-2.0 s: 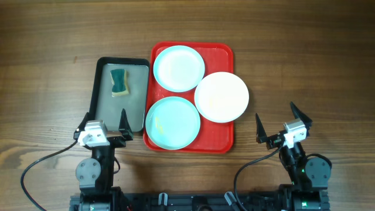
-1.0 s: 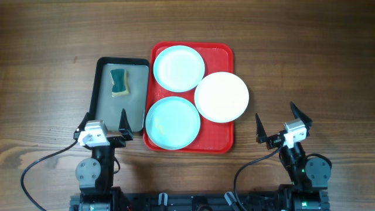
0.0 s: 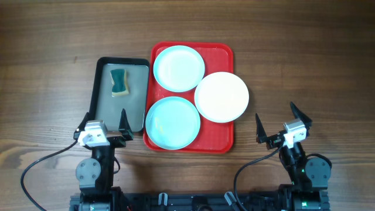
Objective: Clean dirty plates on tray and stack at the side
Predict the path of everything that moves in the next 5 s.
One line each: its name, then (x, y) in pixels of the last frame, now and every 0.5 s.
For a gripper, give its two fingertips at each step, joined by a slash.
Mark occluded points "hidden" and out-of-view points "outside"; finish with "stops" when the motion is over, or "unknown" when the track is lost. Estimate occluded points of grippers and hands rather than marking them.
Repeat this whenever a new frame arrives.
robot's left gripper: (90, 113)/(122, 110) (90, 113)/(122, 110) (90, 113)/(122, 110) (90, 113)/(122, 110) (94, 112)/(126, 111) (96, 108)/(126, 108) (95, 81)/(125, 71) (108, 83)/(124, 75) (105, 80)/(120, 72) stops
robot's right gripper: (258, 114)/(290, 103) (256, 114)/(289, 103) (255, 115)/(286, 104) (255, 114)/(285, 105) (256, 114)/(285, 105) (264, 101)/(297, 91) (254, 53)/(280, 56) (213, 63)/(227, 62) (197, 62)/(204, 60) (201, 63)/(204, 62) (208, 63)/(208, 63)

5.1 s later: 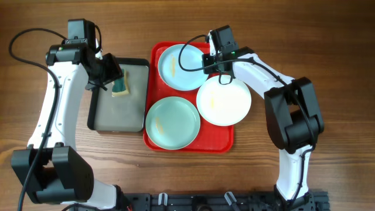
green and yellow sponge: (120, 82) (120, 82) (120, 82) (120, 81) (115, 73) (107, 61) (108, 62) (112, 58) (148, 54) (171, 58) (172, 65)
robot's left gripper: (103, 81)/(119, 74) (105, 79)/(121, 72) (113, 84)/(126, 80) (115, 81)/(125, 79) (120, 81)/(120, 81) (106, 62)/(106, 62) (108, 64)/(108, 64) (109, 59)/(109, 59) (141, 43)/(141, 43) (178, 58)/(179, 58) (172, 68)/(175, 67)

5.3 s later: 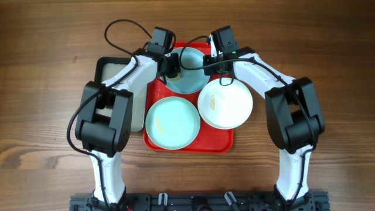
green and yellow sponge: (173, 69) (172, 69) (172, 69) (173, 69) (179, 70) (182, 67) (192, 71) (176, 61) (175, 48) (177, 55) (176, 63)
robot's left gripper: (173, 67)/(174, 67) (174, 65)/(174, 65) (172, 65)/(172, 65) (172, 65)/(173, 65) (181, 67)/(181, 67) (182, 63)/(182, 63) (196, 71)/(196, 71) (179, 48)/(179, 48) (173, 40)/(173, 40) (178, 52)/(178, 52) (179, 45)/(179, 45)

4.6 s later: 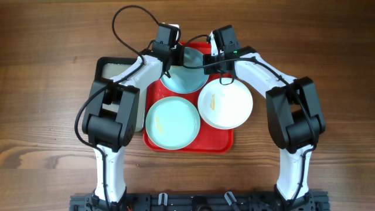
green and yellow sponge: (177, 57) (176, 65) (183, 72) (177, 72) (180, 71) (166, 66) (128, 89) (120, 93) stops
robot's left gripper: (175, 52)/(175, 52) (179, 55)/(179, 55) (173, 68)/(173, 68) (178, 70)/(178, 70) (184, 73)/(184, 73) (153, 58)/(153, 58) (119, 89)/(122, 89) (104, 92)/(126, 84) (88, 71)/(116, 58) stops

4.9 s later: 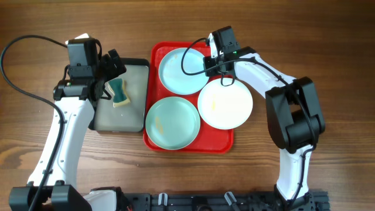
light blue plate: (184, 71) (169, 67) (153, 63) (131, 56) (120, 46) (150, 62) (265, 26) (264, 49) (264, 67) stops
white plate: (225, 103) (225, 104) (225, 104) (226, 104) (226, 104) (226, 104) (226, 104) (226, 104) (226, 104) (225, 103) (213, 86)
robot's right gripper: (207, 67)/(210, 66) (208, 67)/(208, 67) (193, 42)/(194, 41) (152, 40)/(152, 39) (133, 27)/(134, 27) (171, 43)/(171, 43) (299, 28)/(300, 29) (310, 60)/(310, 60) (284, 72)/(294, 75) (251, 99)/(262, 101) (245, 71)/(245, 71)

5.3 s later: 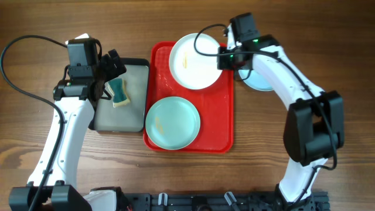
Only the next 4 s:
green and yellow sponge: (119, 92) (119, 92) (119, 92) (119, 92) (119, 92) (119, 92) (120, 92) (120, 83) (121, 68)
white plate: (196, 61) (196, 68) (196, 74) (196, 74) stops
robot's left gripper: (88, 71)/(116, 58) (88, 71)/(116, 58) (88, 71)/(116, 58) (88, 71)/(116, 58) (88, 71)/(116, 58) (132, 64)/(142, 61) (106, 97)/(121, 90) (111, 95)/(123, 90) (123, 84)/(124, 84)
robot's right gripper: (222, 62)/(222, 62) (221, 70)/(221, 70) (214, 70)/(227, 69) (218, 72)/(222, 71) (217, 72)/(220, 72) (217, 74)/(218, 74) stops

